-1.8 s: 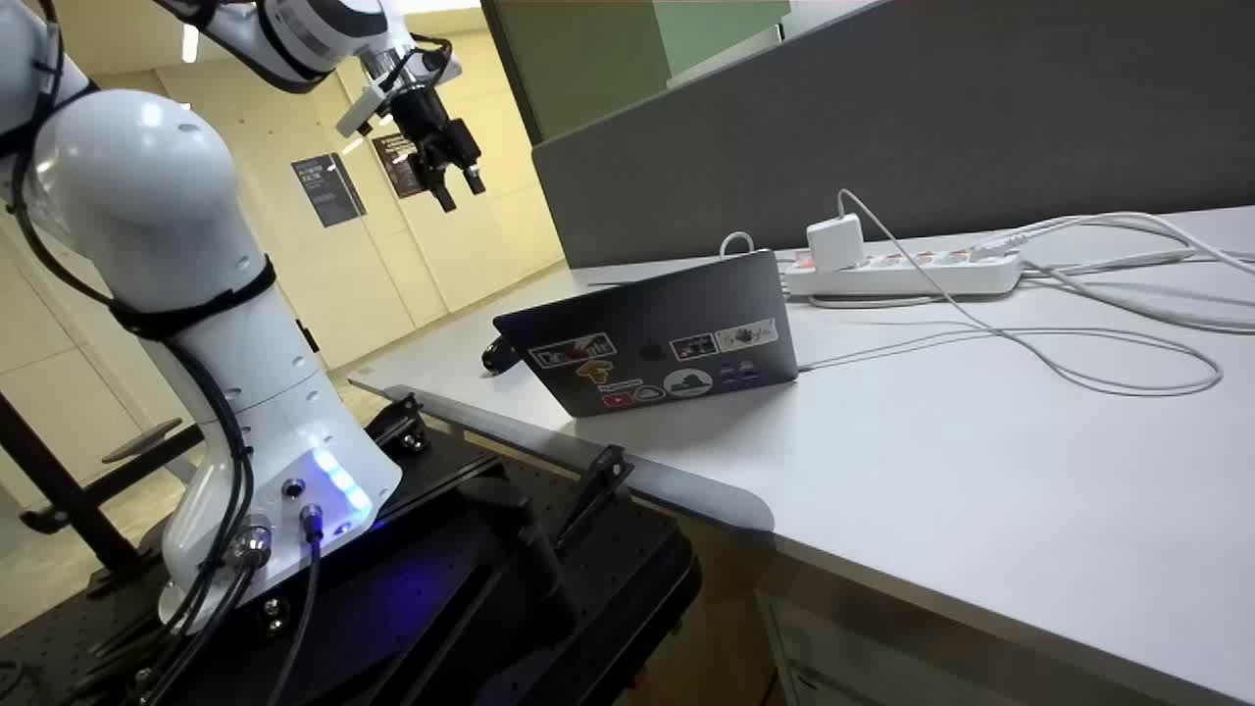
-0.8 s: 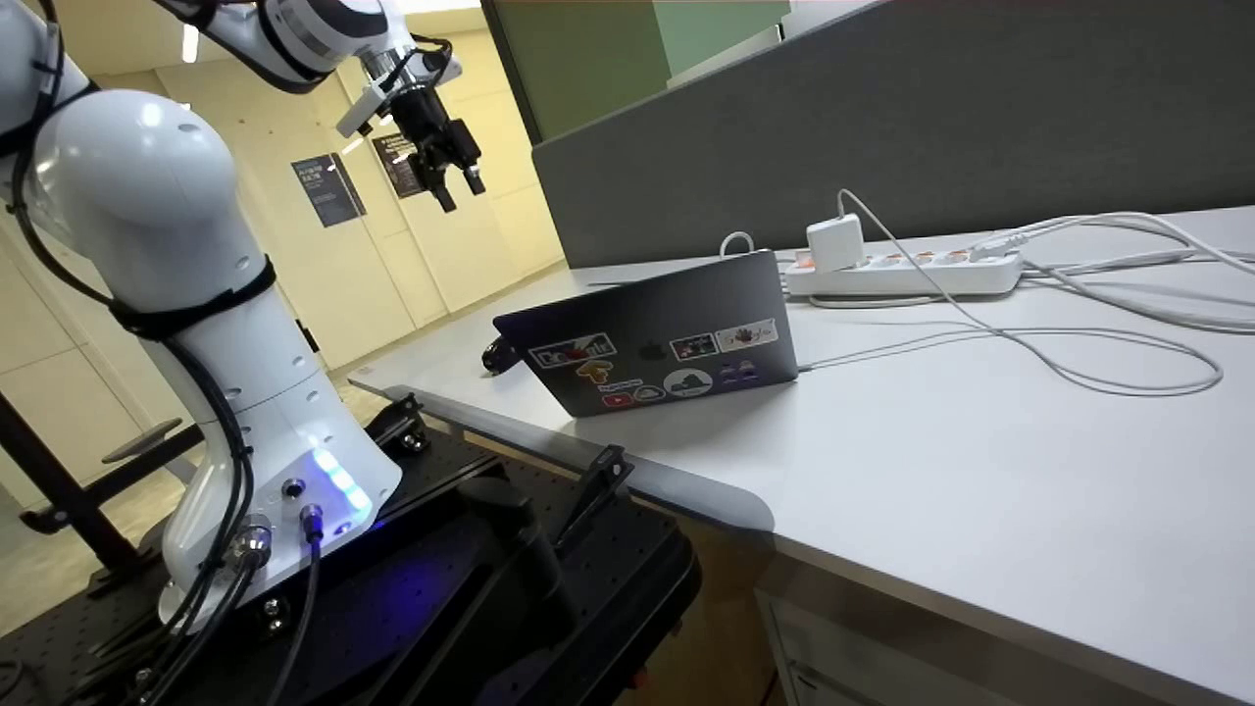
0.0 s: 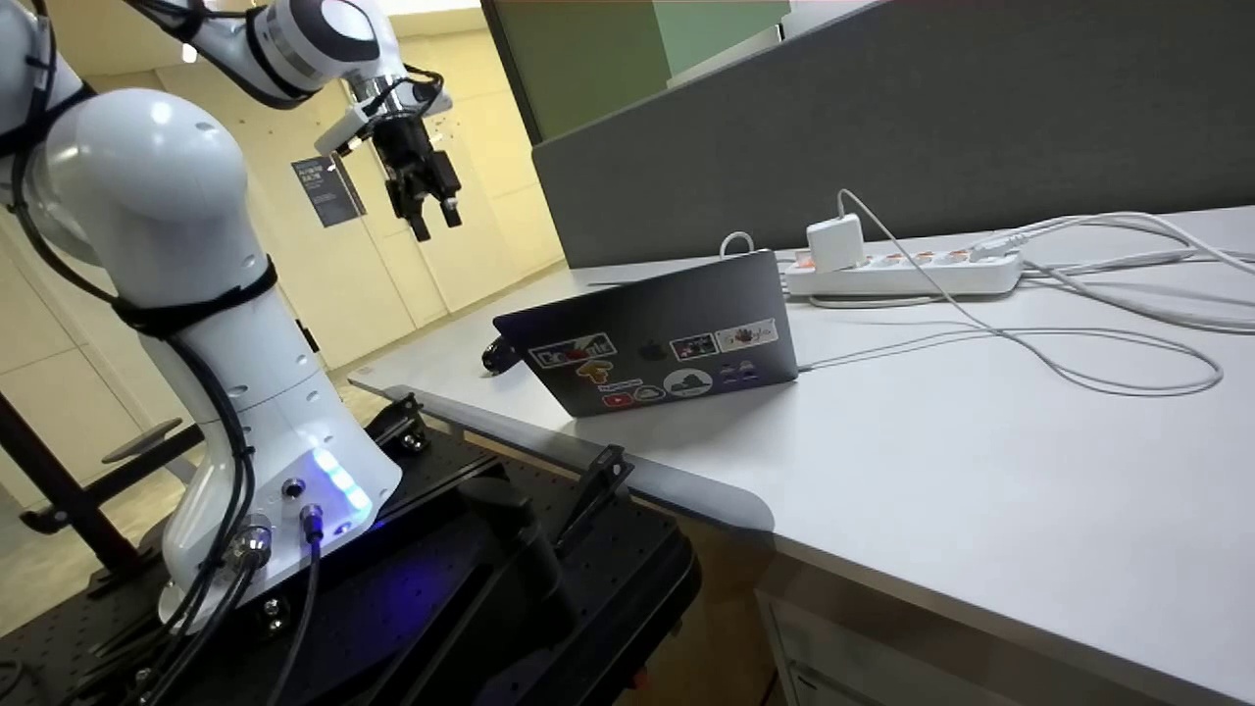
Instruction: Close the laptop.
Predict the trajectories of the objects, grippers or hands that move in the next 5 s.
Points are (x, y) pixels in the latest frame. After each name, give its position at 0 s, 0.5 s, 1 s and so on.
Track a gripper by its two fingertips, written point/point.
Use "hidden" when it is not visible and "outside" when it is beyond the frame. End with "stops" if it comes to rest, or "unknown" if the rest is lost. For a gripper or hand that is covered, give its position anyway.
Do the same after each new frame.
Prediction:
gripper: (456, 225)/(427, 238) (452, 237)/(426, 256) (494, 175)/(454, 205) (493, 173)/(452, 205) (474, 156)/(427, 195) (524, 136)/(472, 183) (572, 146)/(511, 191) (577, 154)/(511, 197) (617, 193)/(542, 231) (648, 262)/(568, 290) (671, 290)/(593, 316)

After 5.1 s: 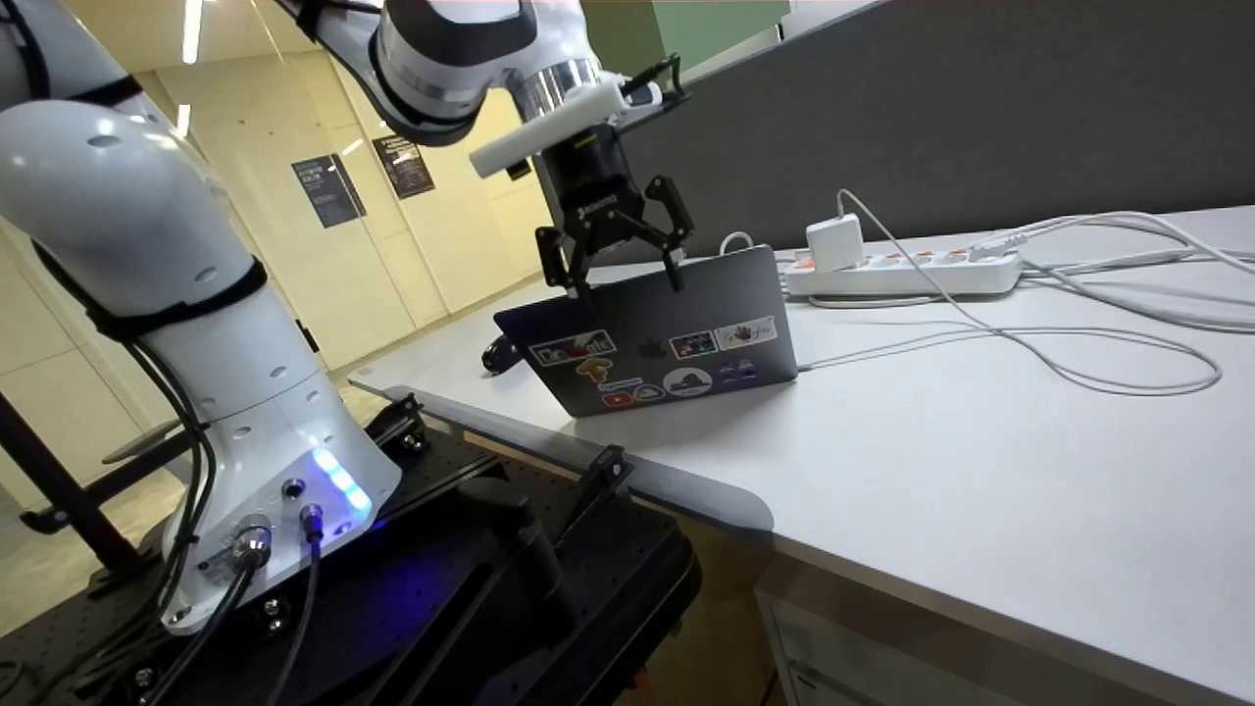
gray laptop with stickers: (659, 333) (665, 325) (669, 314) (668, 306) (667, 300) (667, 298) (668, 298) (674, 298) (679, 305) (683, 313) (685, 322)
gripper: (678, 288)/(601, 316) (692, 267)/(618, 301) (693, 253)/(625, 286) (686, 238)/(625, 271) (673, 232)/(616, 262) (670, 232)/(614, 261) (671, 234)/(616, 259) (679, 227)/(627, 249) (701, 242)/(650, 262) (701, 259)/(651, 275) (714, 276)/(664, 288)

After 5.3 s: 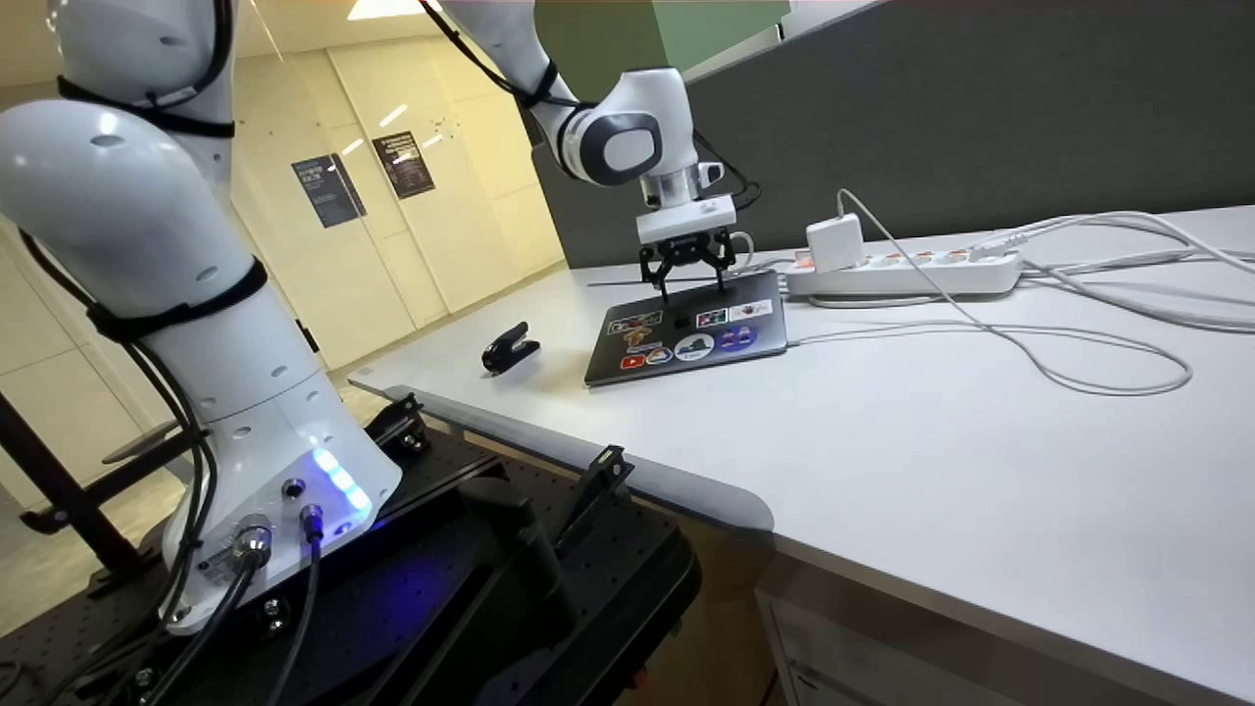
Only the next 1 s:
gripper: (718, 288)/(669, 299) (720, 301)/(672, 312) (728, 311)/(680, 323)

